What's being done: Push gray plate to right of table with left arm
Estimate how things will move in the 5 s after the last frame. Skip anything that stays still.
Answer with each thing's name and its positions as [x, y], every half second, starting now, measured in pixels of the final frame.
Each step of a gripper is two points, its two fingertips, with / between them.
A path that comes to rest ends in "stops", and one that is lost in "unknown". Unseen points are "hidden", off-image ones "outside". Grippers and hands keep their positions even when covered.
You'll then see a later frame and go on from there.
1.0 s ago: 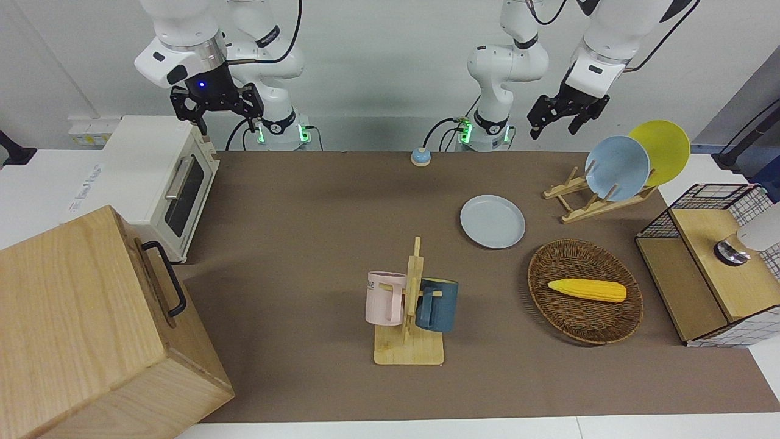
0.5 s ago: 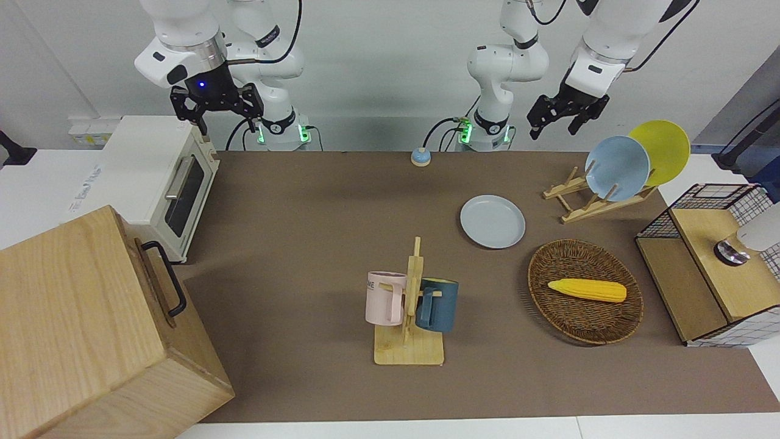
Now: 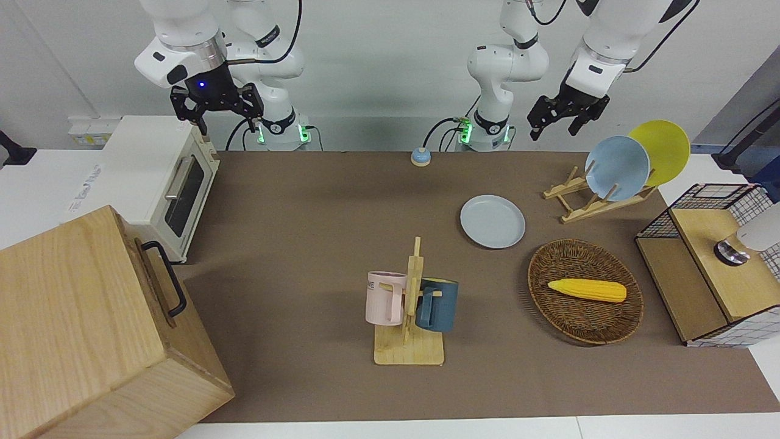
gray plate: [492, 222] [492, 222] [492, 222] [492, 222] [492, 222] [492, 222] [492, 222] [492, 222] [492, 222] [482, 223] [468, 222]
right gripper: [534, 139]/[572, 135] [534, 139]/[572, 135] [537, 139]/[575, 134] [537, 139]/[575, 134] [529, 174]/[563, 170] [520, 199]/[549, 195] [511, 212]/[531, 210] [514, 217]/[523, 216] [517, 218]/[520, 217] [508, 218]/[511, 217] [494, 218]/[497, 217]

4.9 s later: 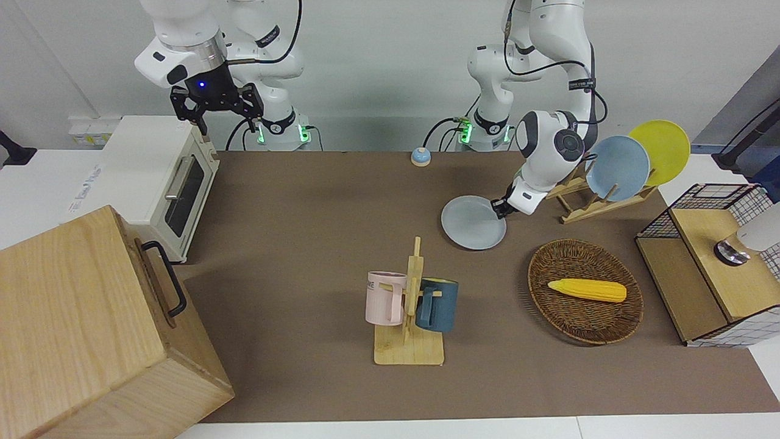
gray plate: [473, 222] [437, 223] [406, 221] [372, 215] [352, 213] [346, 212] stops
right gripper: [498, 218]/[502, 217] [463, 219]/[467, 218] [432, 215]/[435, 214] [397, 208]/[401, 207] [378, 206]/[383, 204] [367, 205]/[383, 203] [370, 205]/[399, 202] [406, 206]/[438, 202] [449, 200]/[482, 196] [477, 194]/[512, 189] [515, 161]/[552, 157]

